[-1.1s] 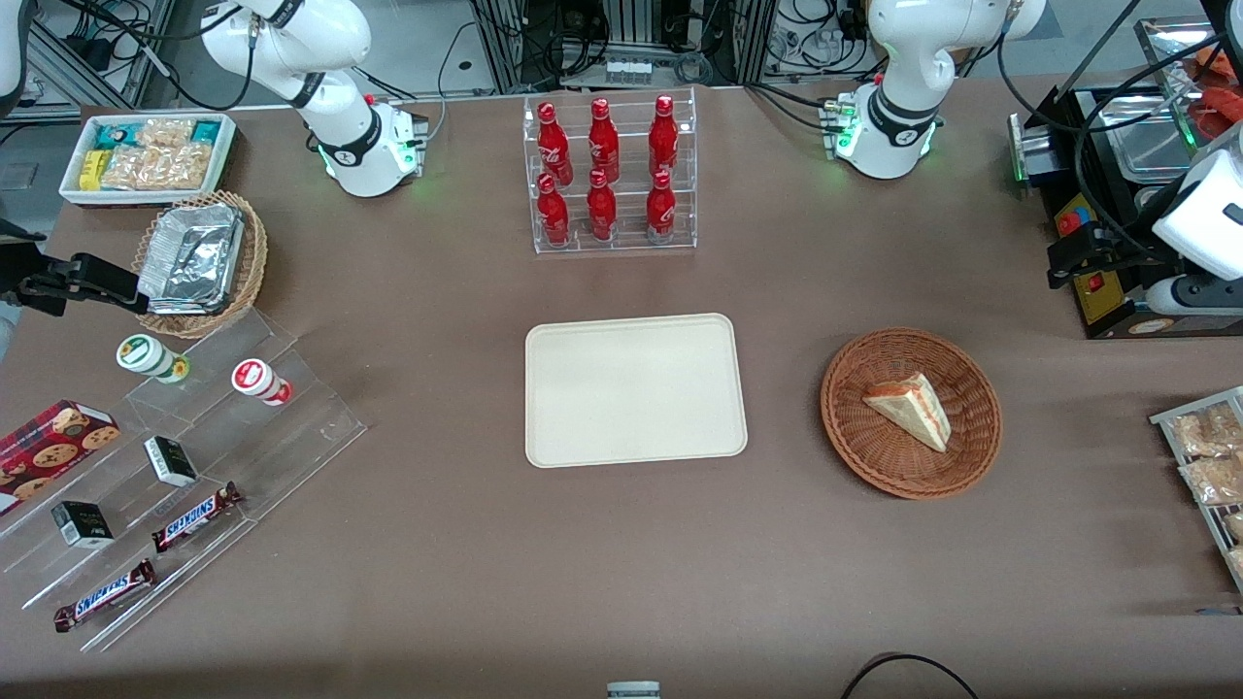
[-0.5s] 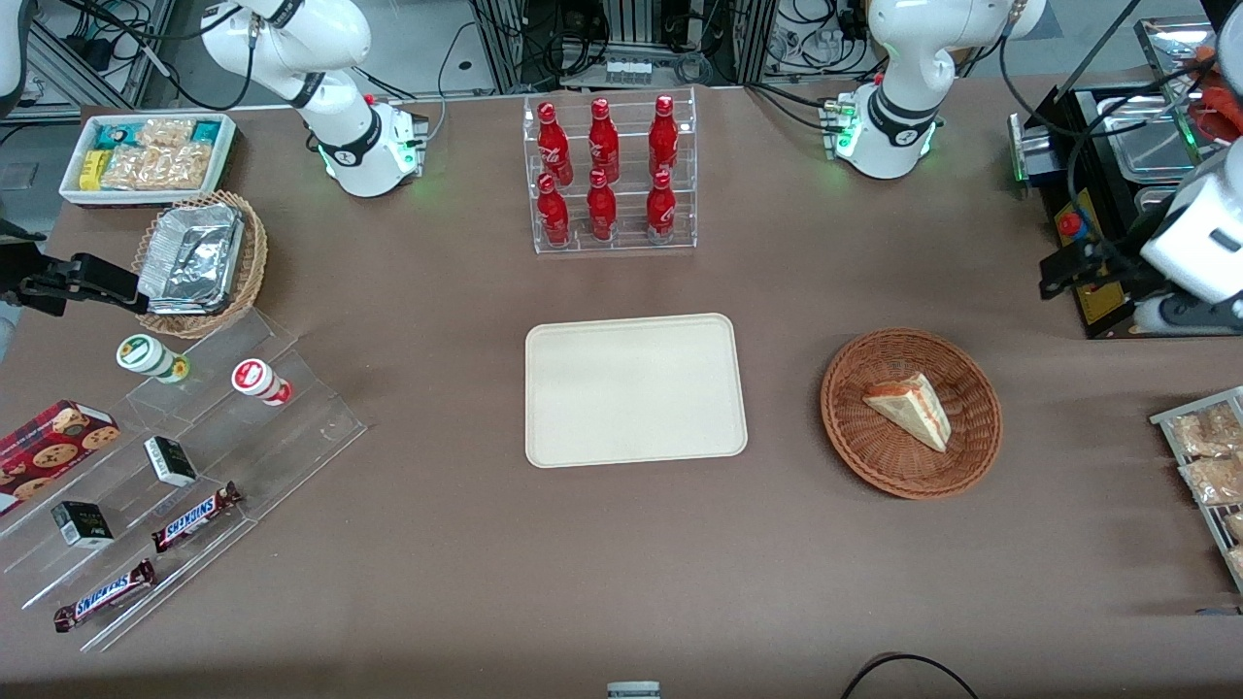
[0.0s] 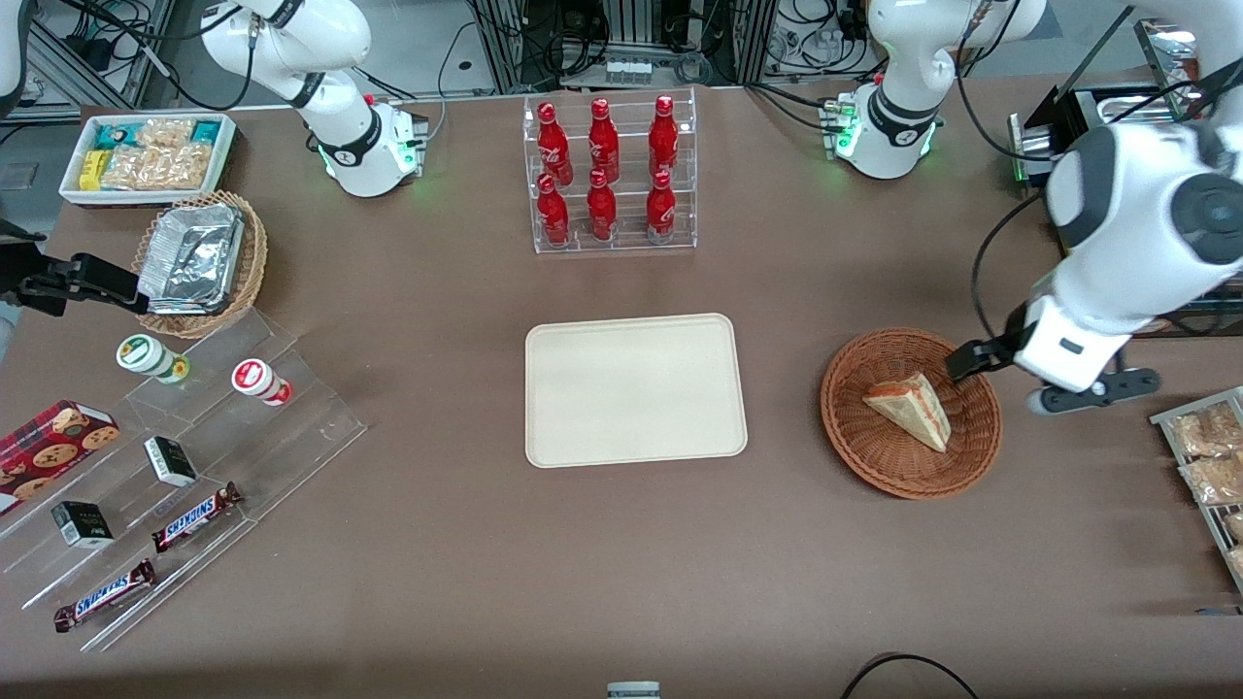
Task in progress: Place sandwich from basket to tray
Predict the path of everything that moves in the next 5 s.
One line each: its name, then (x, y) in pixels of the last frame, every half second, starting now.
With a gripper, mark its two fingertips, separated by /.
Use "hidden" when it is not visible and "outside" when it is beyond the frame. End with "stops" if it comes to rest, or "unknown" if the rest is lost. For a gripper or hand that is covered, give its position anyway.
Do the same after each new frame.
triangular sandwich: (913, 410) (913, 410) (913, 410) (913, 410) (913, 410) (916, 416) (881, 405) (799, 394) (703, 392) (650, 382) (635, 377)
gripper: (955, 377)/(1018, 363) (929, 391)/(975, 360) (915, 396)/(950, 359) (902, 404)/(933, 367) (897, 411)/(926, 377) (906, 415)/(917, 401) (927, 389)/(936, 381) (795, 365)/(806, 359) (686, 363)/(697, 361) (638, 357)/(649, 356) (626, 354)/(636, 353)

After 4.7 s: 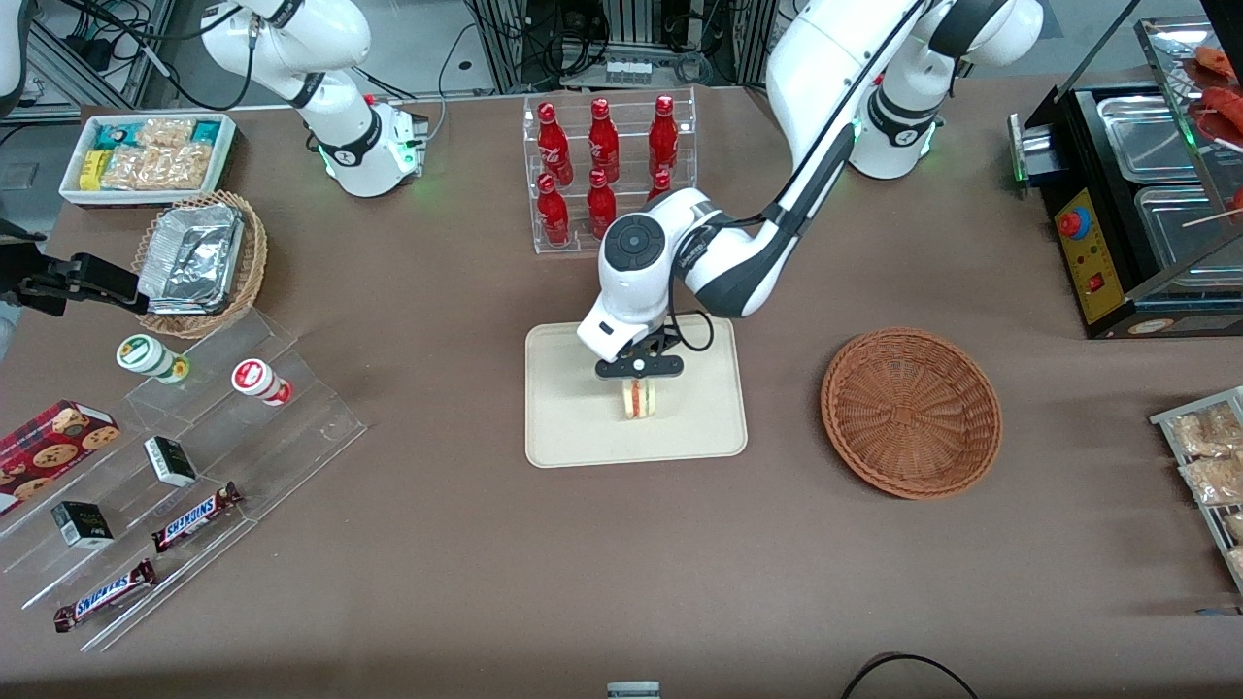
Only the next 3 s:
gripper: (632, 358)/(642, 358) (627, 354)/(636, 353) (612, 360)/(648, 359) (653, 341)/(713, 329) (798, 319)/(867, 297) (931, 293)/(1008, 276) (1024, 266)/(1107, 261)

